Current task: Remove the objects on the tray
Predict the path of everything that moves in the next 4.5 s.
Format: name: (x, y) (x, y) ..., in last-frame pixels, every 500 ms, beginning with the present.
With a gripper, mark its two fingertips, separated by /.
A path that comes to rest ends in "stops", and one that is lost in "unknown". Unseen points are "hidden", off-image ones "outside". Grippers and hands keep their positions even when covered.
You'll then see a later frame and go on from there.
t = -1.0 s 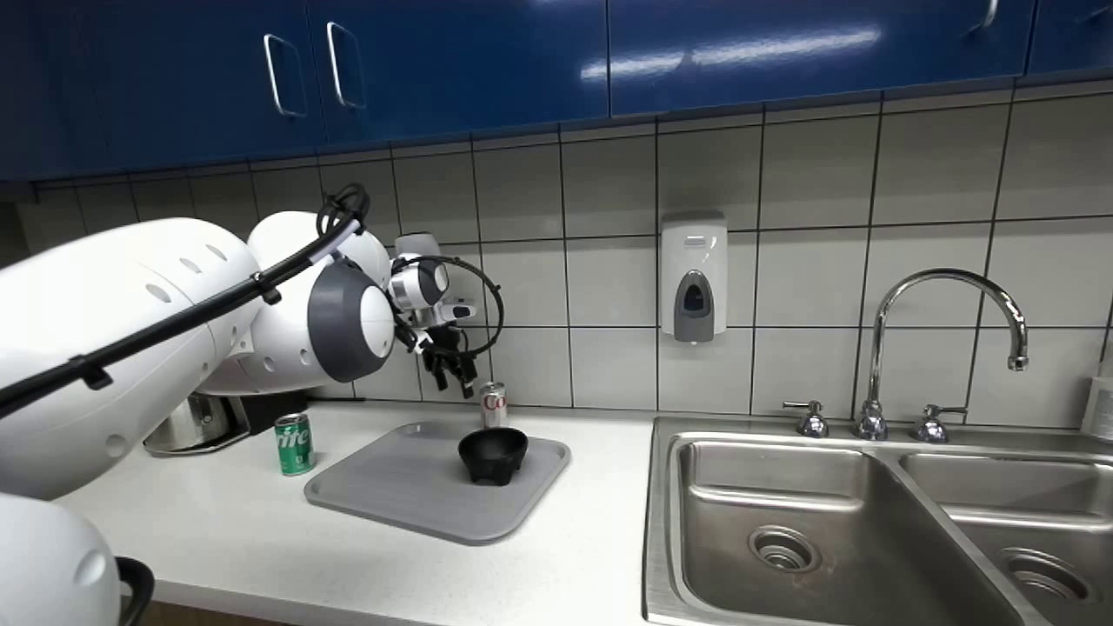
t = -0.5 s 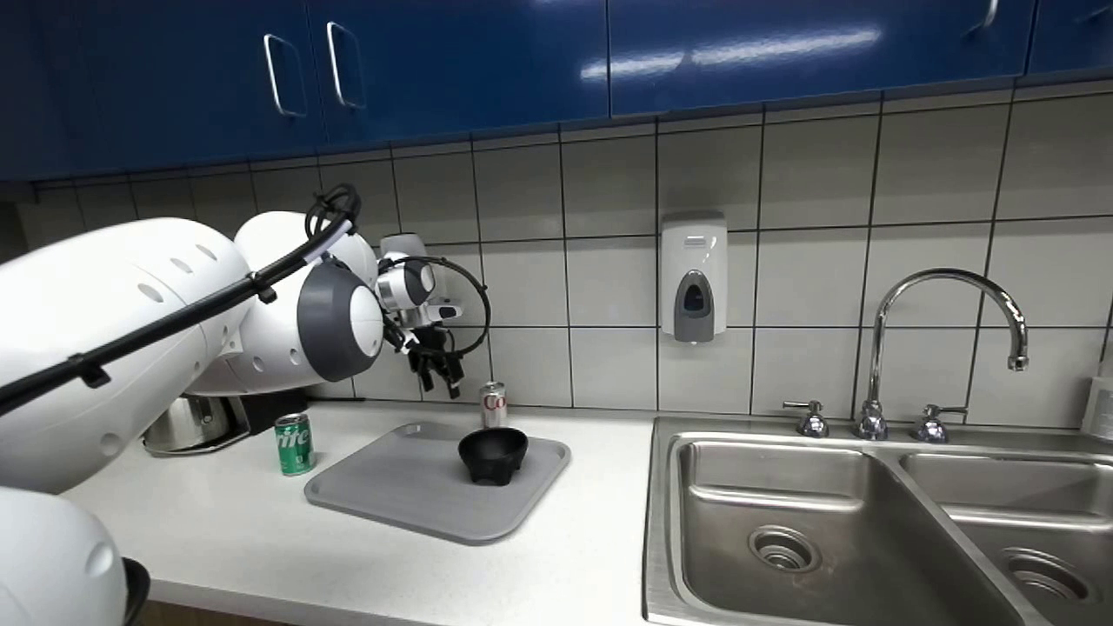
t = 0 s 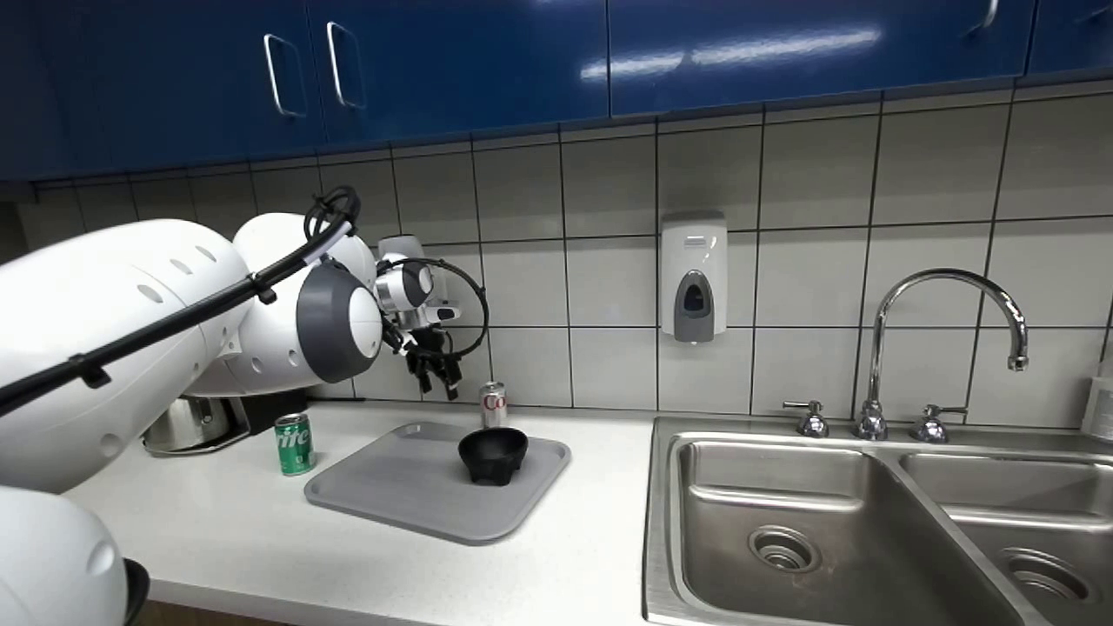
gripper: (455, 398)/(429, 392) (447, 398)/(421, 392) (444, 401)/(417, 396) (445, 403)/(417, 399) (446, 404)/(416, 401) (441, 399)/(411, 396) (427, 403)/(396, 399) (416, 410)/(383, 407) (406, 423)/(370, 419) (402, 431)/(365, 427)

